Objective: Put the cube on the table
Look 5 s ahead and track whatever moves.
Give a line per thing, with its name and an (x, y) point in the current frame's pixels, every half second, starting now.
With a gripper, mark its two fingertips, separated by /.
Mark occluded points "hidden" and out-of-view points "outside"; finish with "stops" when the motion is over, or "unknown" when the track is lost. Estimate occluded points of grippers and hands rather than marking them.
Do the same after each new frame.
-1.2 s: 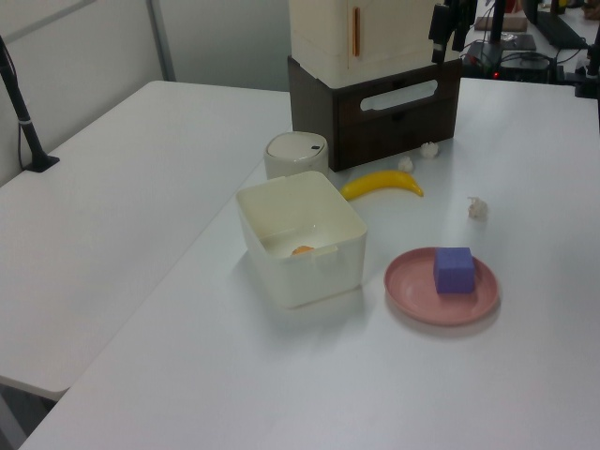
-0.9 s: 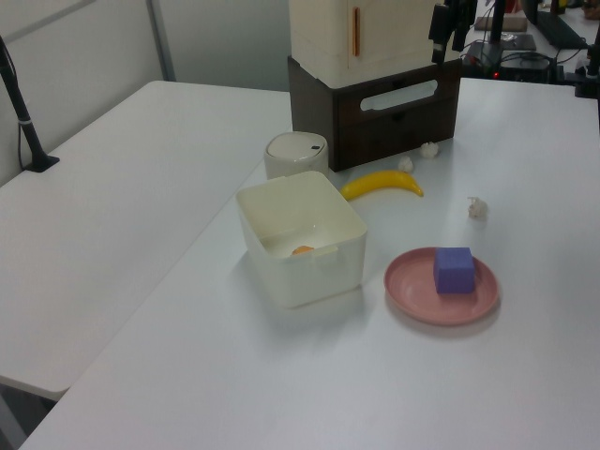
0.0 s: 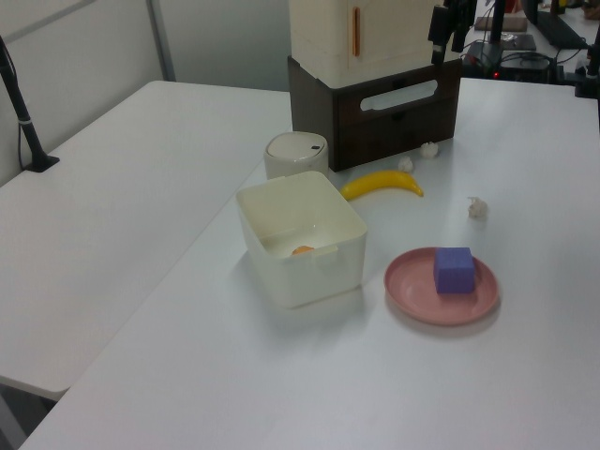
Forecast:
purple cube: (454, 270) (454, 270) (454, 270) (454, 270) (454, 270) (454, 270) (454, 270) (454, 270) (453, 271) (437, 245) (415, 219)
gripper: (458, 52)/(439, 64) (457, 52)/(438, 64) (455, 57)/(439, 70) (450, 100)/(447, 120) (446, 133)/(452, 157) (454, 168)/(463, 194) (447, 218)/(454, 249) (451, 239)/(458, 273) (456, 260)/(461, 289) (444, 251)/(444, 272) (425, 206)/(419, 224)

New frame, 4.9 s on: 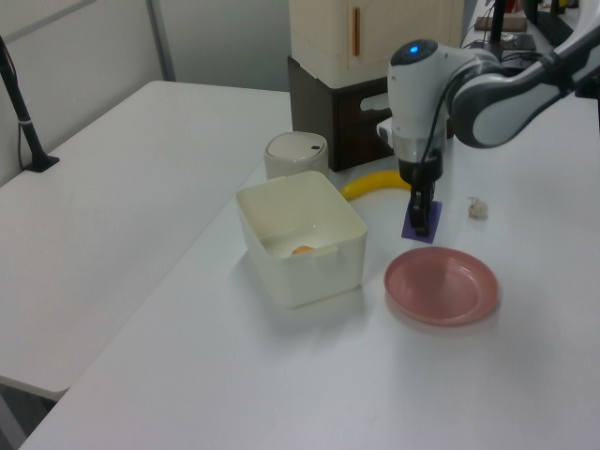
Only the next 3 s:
purple cube: (422, 219) (393, 216) stops
gripper: (427, 215)/(423, 233) (425, 190)/(413, 218) (418, 173)/(403, 199) (429, 91)/(406, 111) (486, 29)/(461, 41) (481, 28)/(458, 39) (450, 54)/(423, 63)

